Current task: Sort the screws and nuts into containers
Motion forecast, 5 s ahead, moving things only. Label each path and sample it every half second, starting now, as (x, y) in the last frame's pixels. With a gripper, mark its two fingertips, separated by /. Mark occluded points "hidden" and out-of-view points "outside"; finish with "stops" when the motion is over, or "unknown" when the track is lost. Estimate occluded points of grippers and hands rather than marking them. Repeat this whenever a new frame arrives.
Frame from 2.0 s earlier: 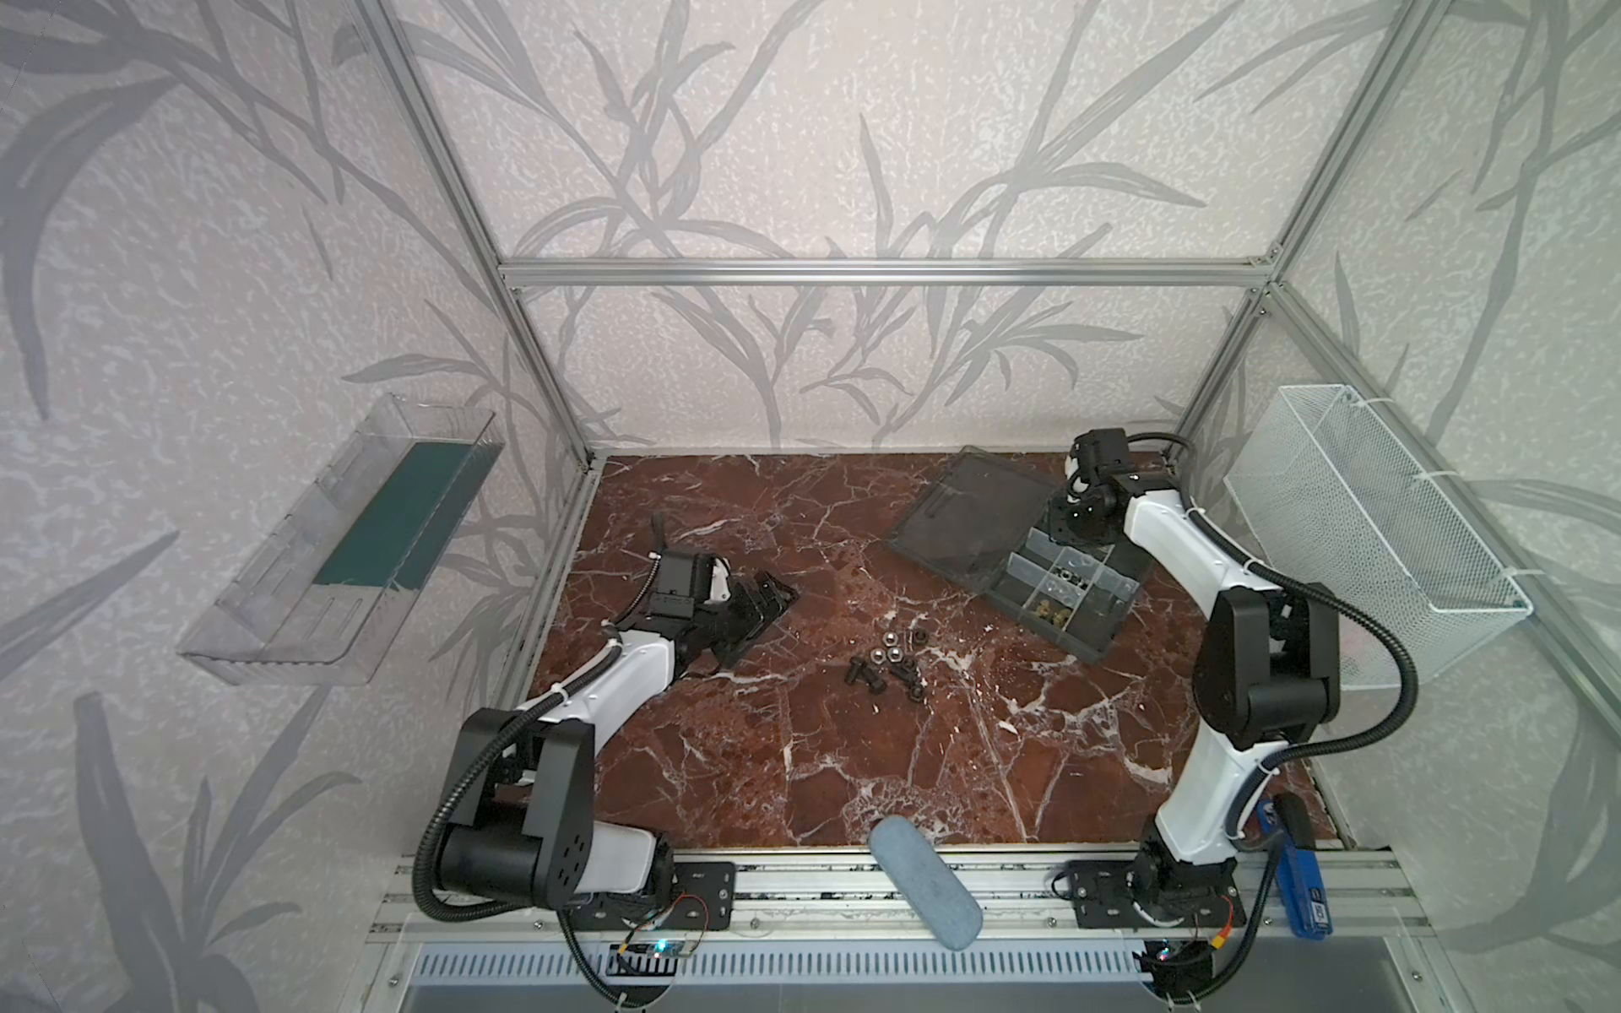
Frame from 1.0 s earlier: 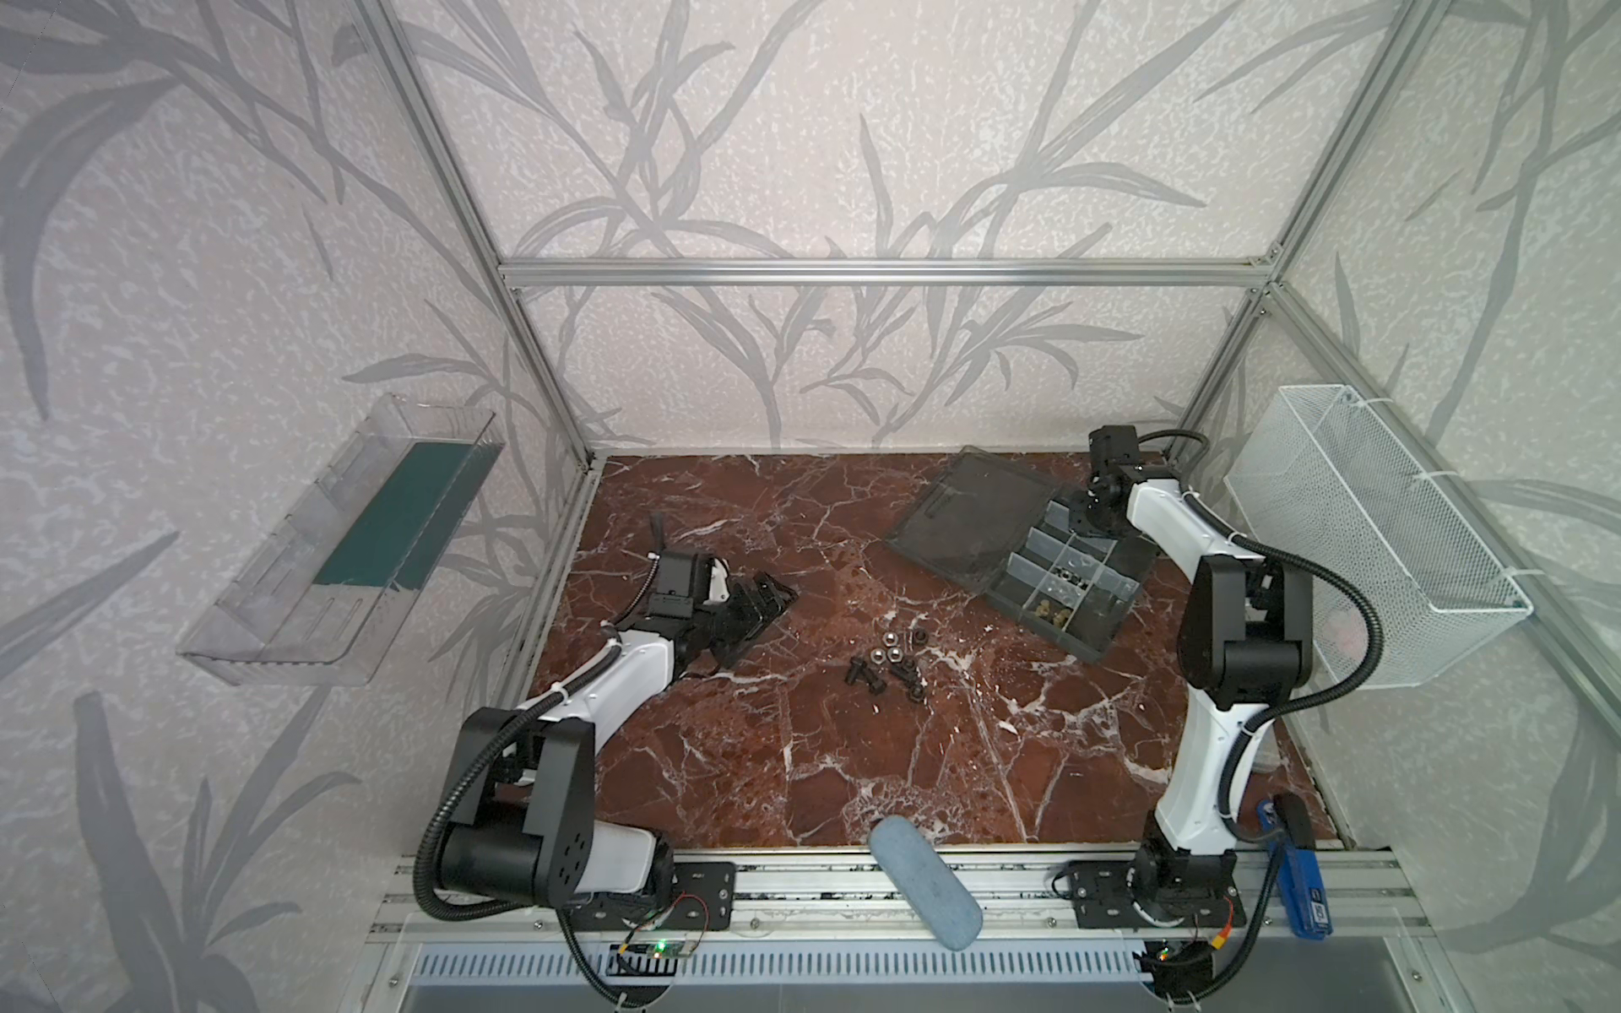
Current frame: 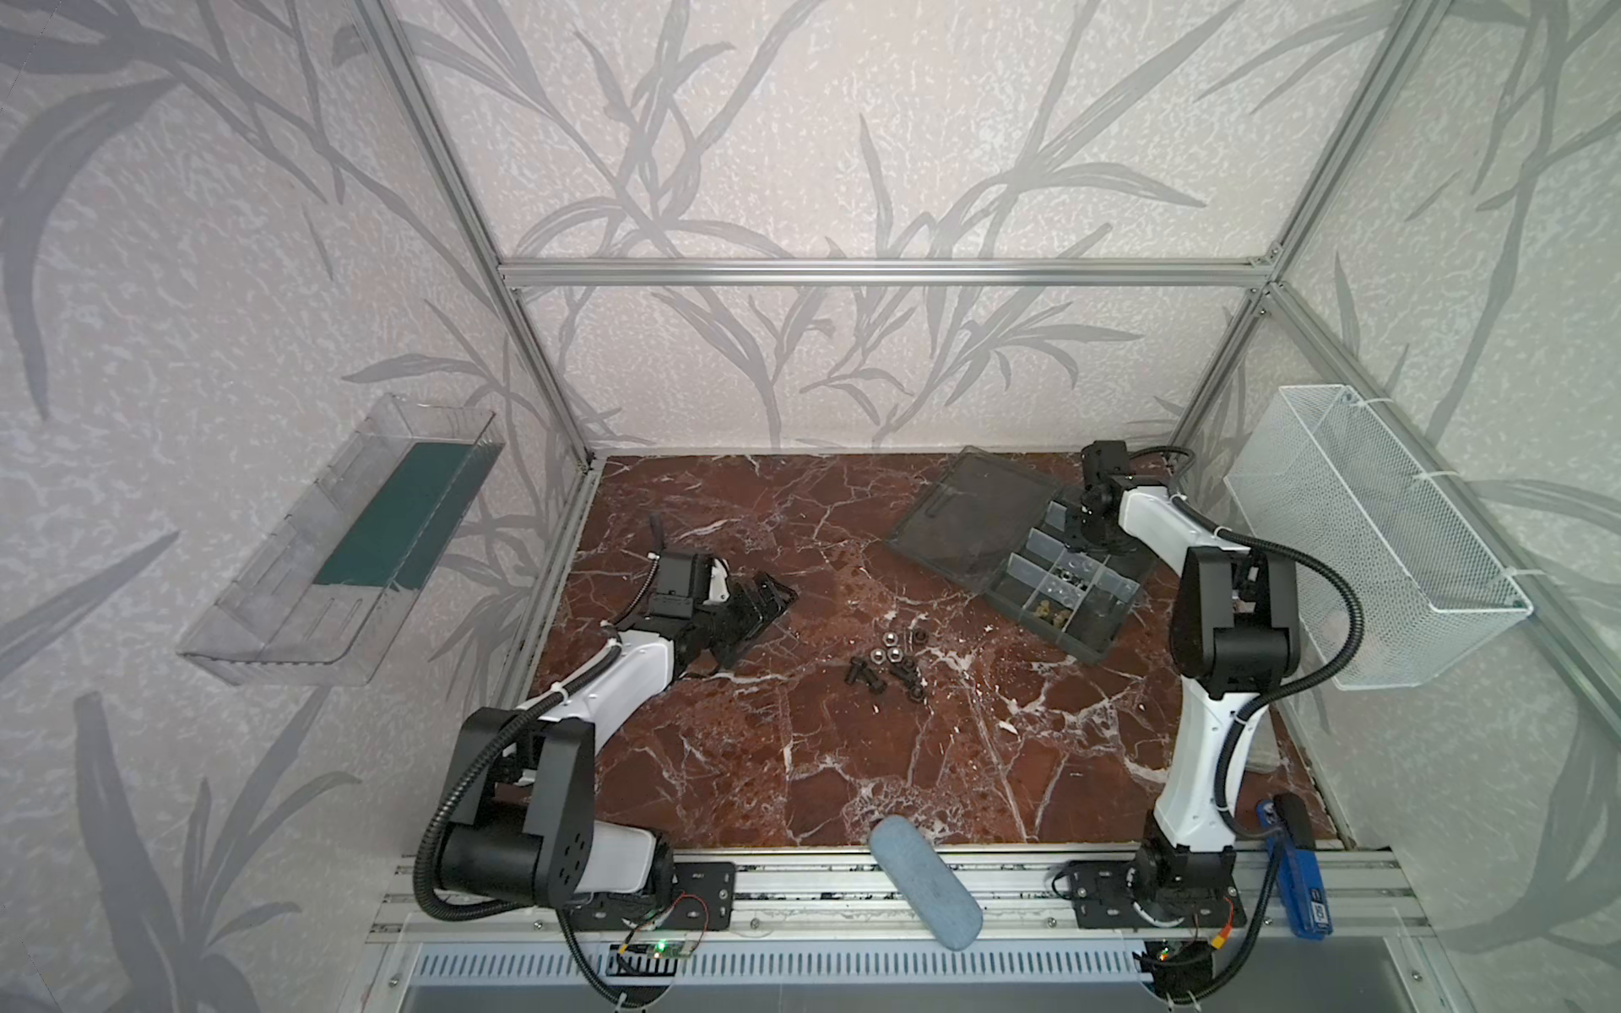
robot's right gripper: (1078, 543)/(1104, 545) (1075, 565)/(1097, 567) (1062, 562)/(1089, 564) (965, 545)/(992, 537) (895, 620)/(919, 611) (876, 642)/(899, 634) (875, 644)/(896, 636) (877, 649)/(895, 641) (882, 644)/(893, 639) (925, 569)/(937, 566) (1074, 526)/(1088, 528)

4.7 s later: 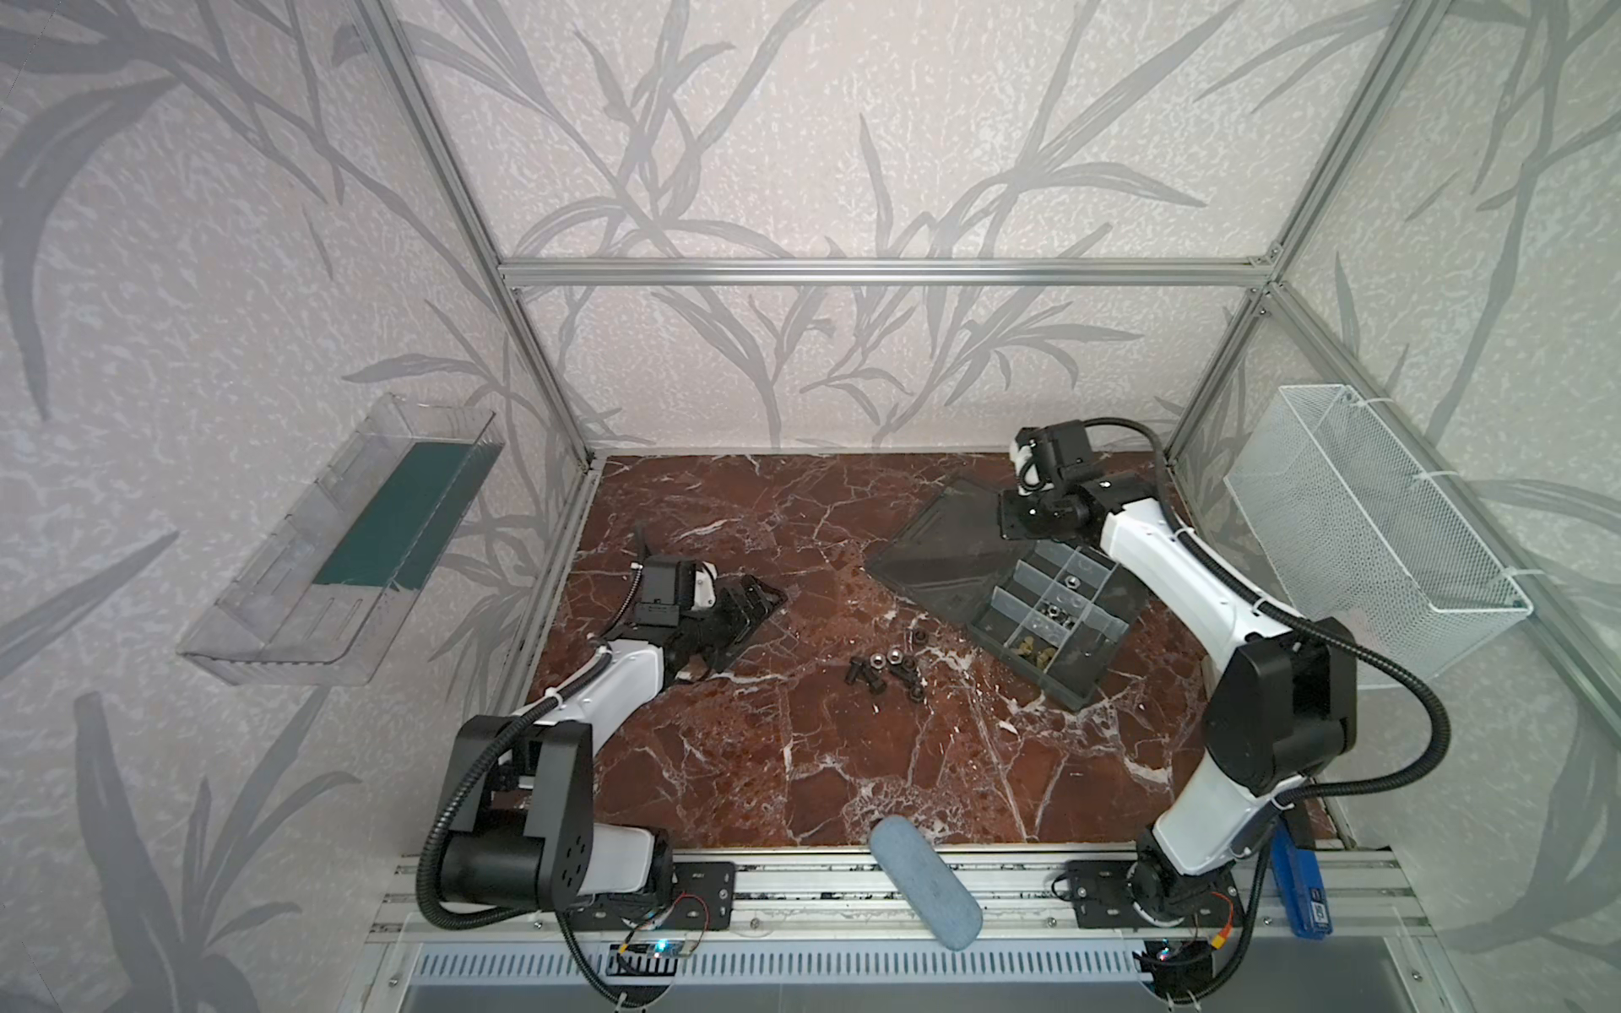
robot's right gripper: (1000, 520)/(1013, 519) (1079, 540)/(1092, 541) (1076, 566)/(1090, 567) (1071, 573)/(1094, 575) (1020, 551)/(1049, 552) (901, 631)/(926, 618) (893, 660)/(915, 642) (888, 667)/(908, 648) (885, 668)/(905, 649) (888, 661)/(902, 649) (892, 655)/(901, 647)

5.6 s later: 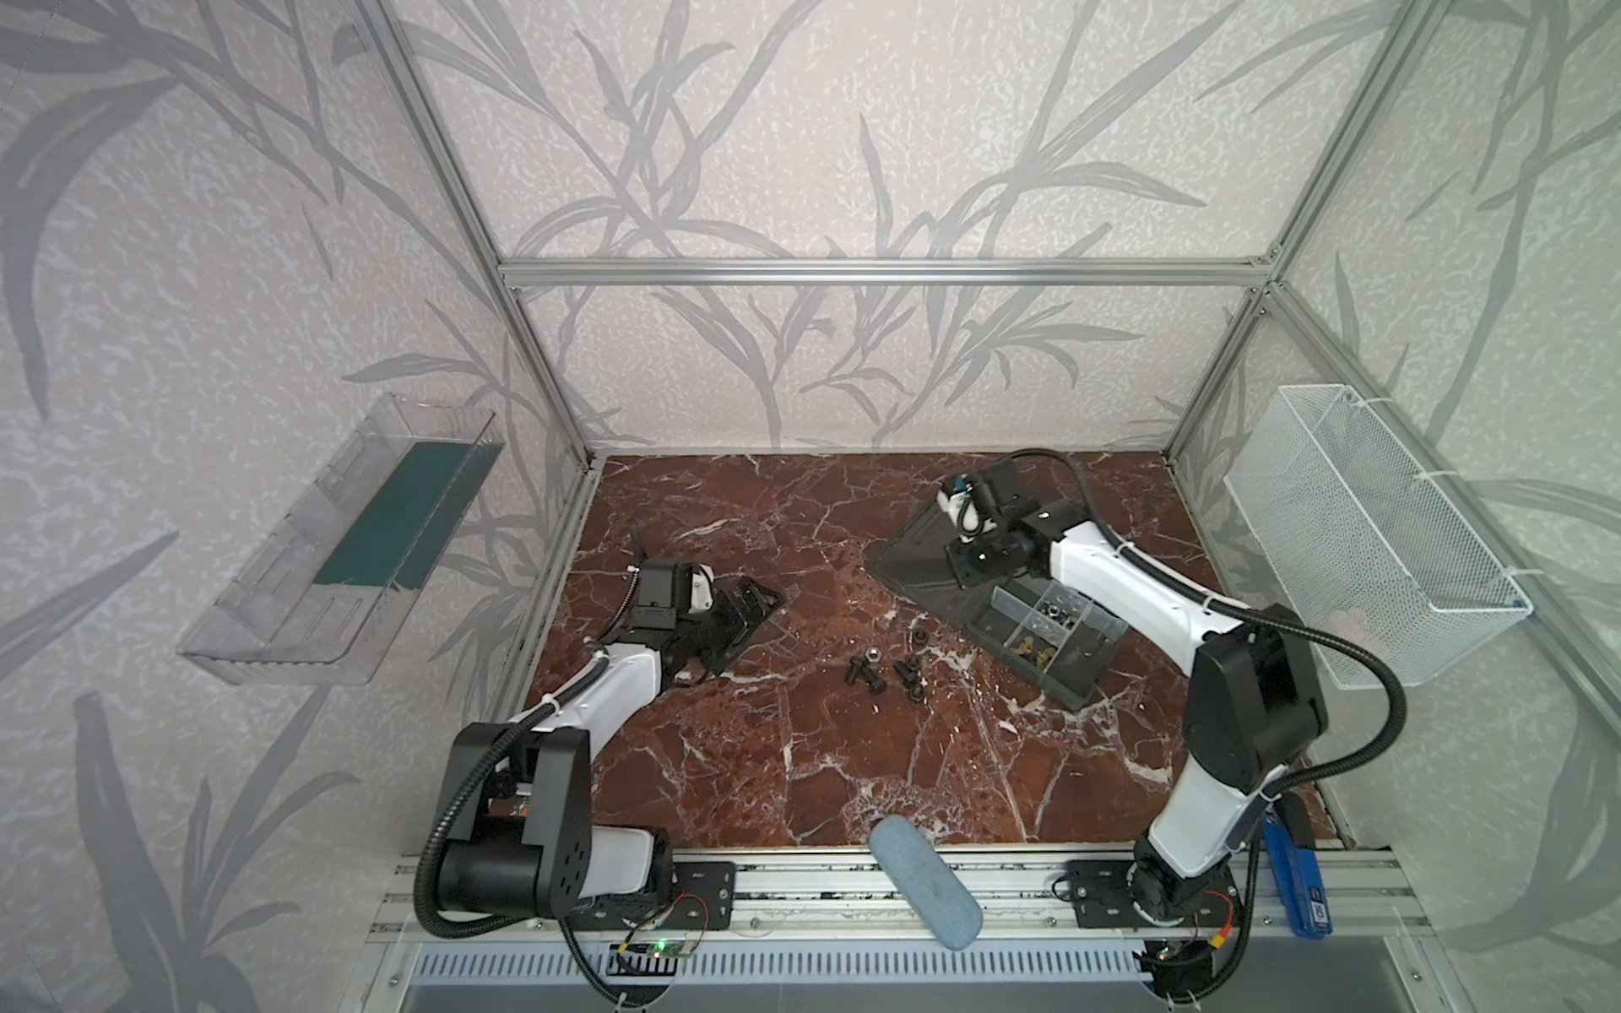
robot's right gripper: (953, 567)/(965, 563) (1079, 558)/(1093, 558) (1075, 577)/(1088, 578) (1057, 551)/(1087, 554) (906, 616)/(933, 600) (877, 663)/(903, 646) (864, 667)/(889, 649) (864, 662)/(888, 646) (870, 656)/(881, 649) (878, 643)/(889, 636) (1008, 532)/(1022, 530)

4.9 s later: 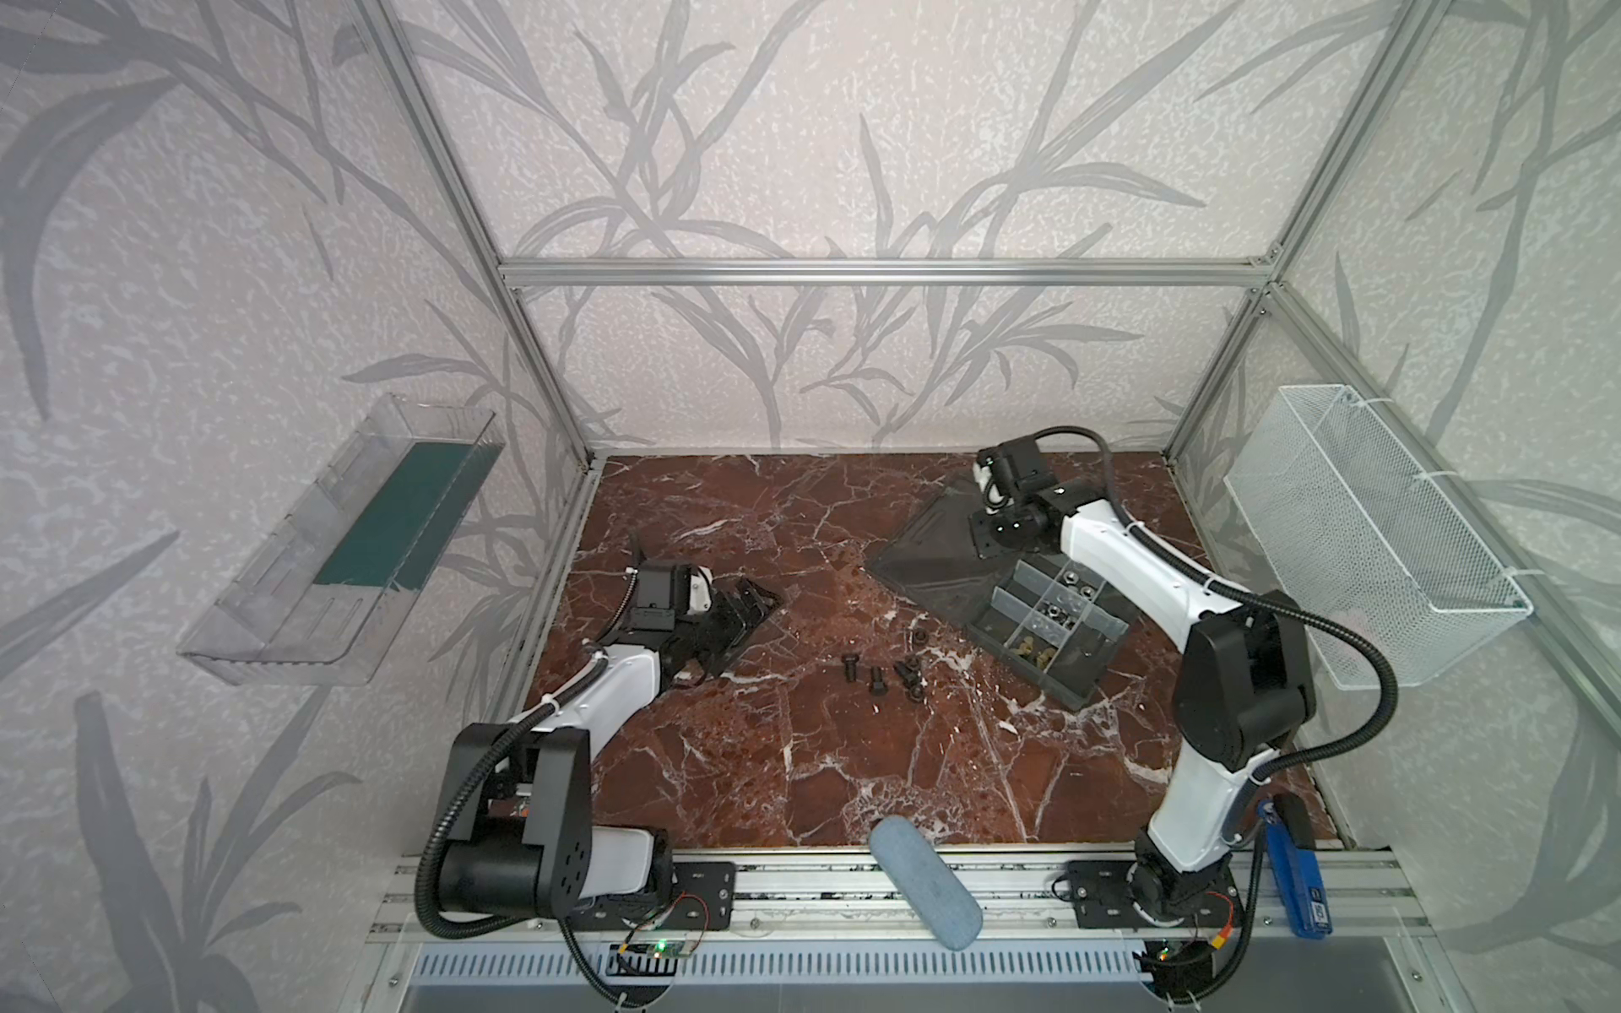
robot's right gripper: (982, 537)/(996, 534) (1082, 555)/(1096, 556) (1080, 570)/(1094, 571) (1060, 562)/(1090, 566) (957, 590)/(988, 584) (908, 652)/(940, 644) (906, 639)/(933, 632) (912, 643)/(931, 637) (913, 640)/(926, 636) (934, 603)/(947, 600) (1070, 537)/(1084, 540)

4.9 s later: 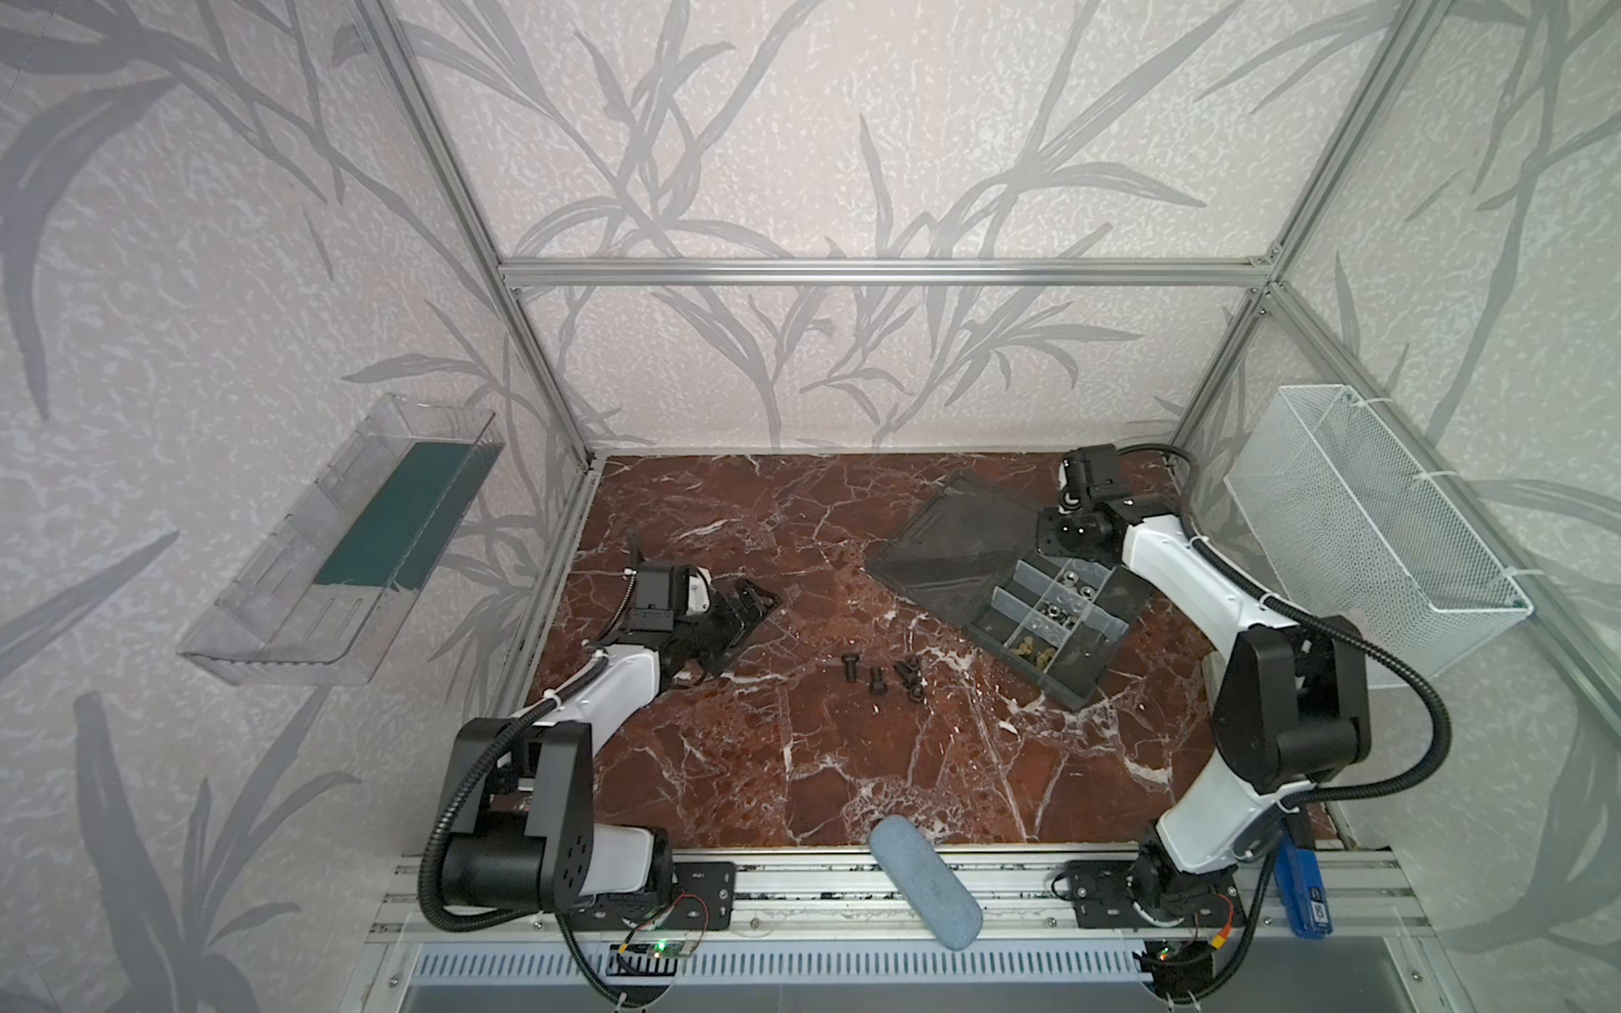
robot's right gripper: (1046, 537)/(1061, 538) (1103, 545)/(1117, 549) (1102, 549)/(1115, 553) (1092, 546)/(1120, 554) (1035, 538)/(1068, 541) (939, 665)/(971, 657) (910, 700)/(941, 690) (892, 696)/(921, 685) stops

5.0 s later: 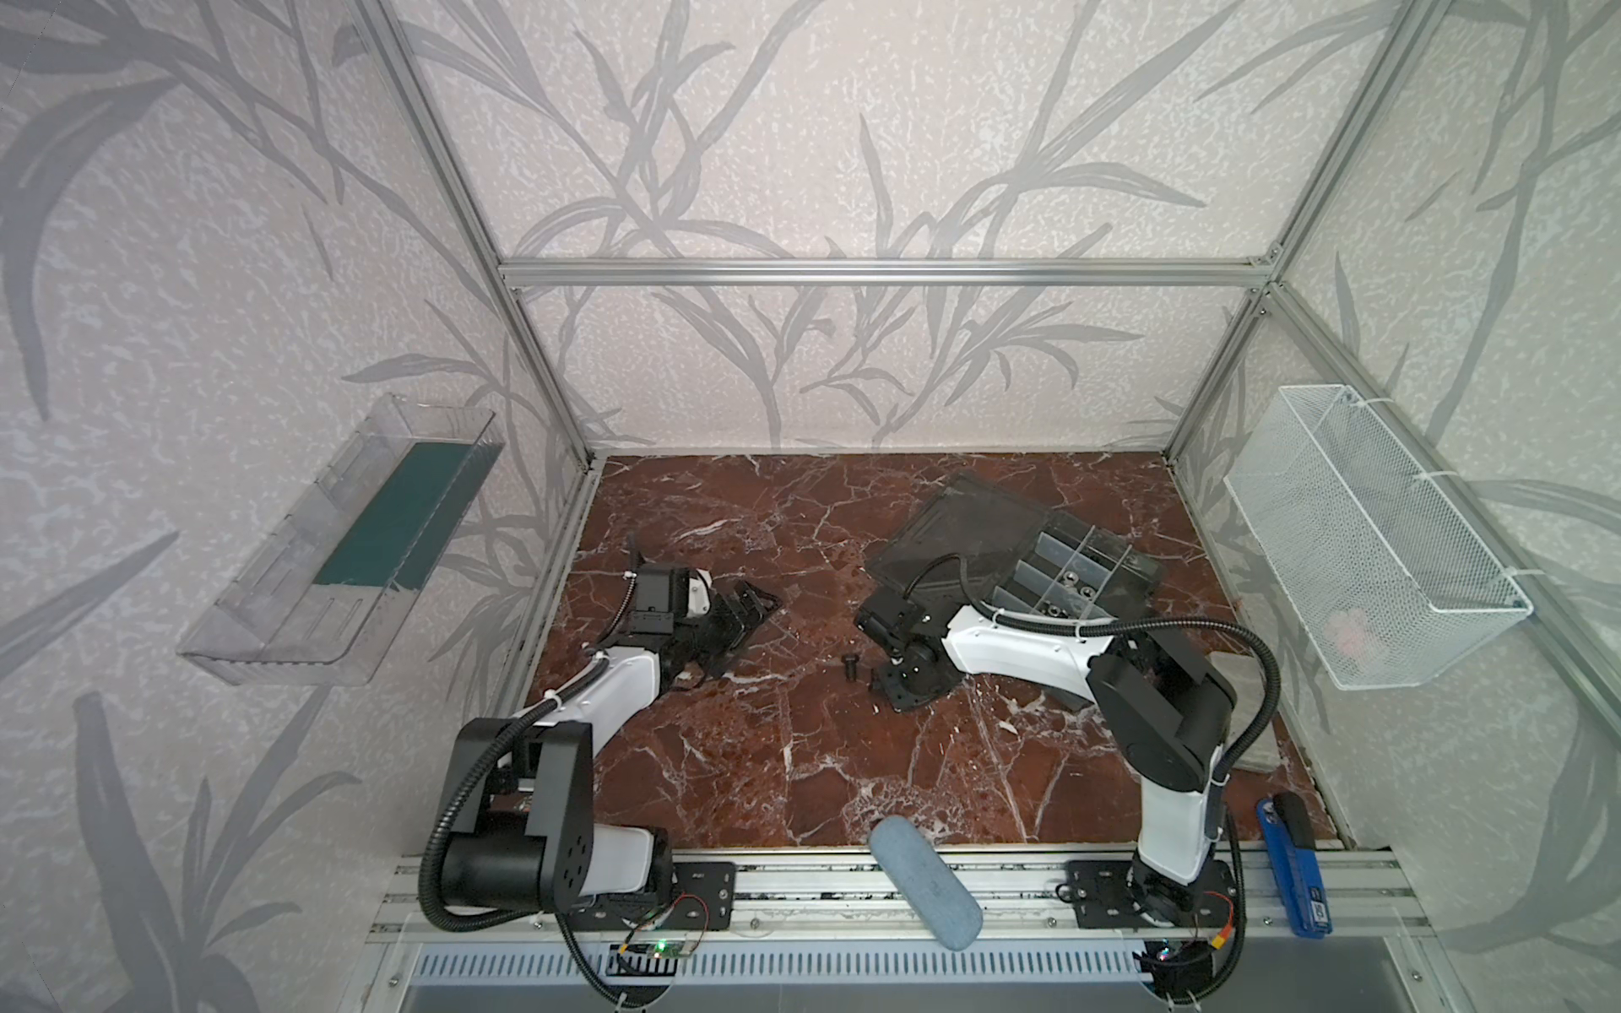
robot's right gripper: (904, 698)/(922, 690) (909, 699)/(924, 692) (919, 697)/(932, 691) (1022, 554)/(1037, 553) (1084, 546)/(1097, 548) (1098, 544)/(1112, 546) (1093, 540)/(1118, 544) (1037, 517)/(1069, 516) (927, 632)/(956, 619) (914, 676)/(942, 661) (910, 679)/(936, 664)

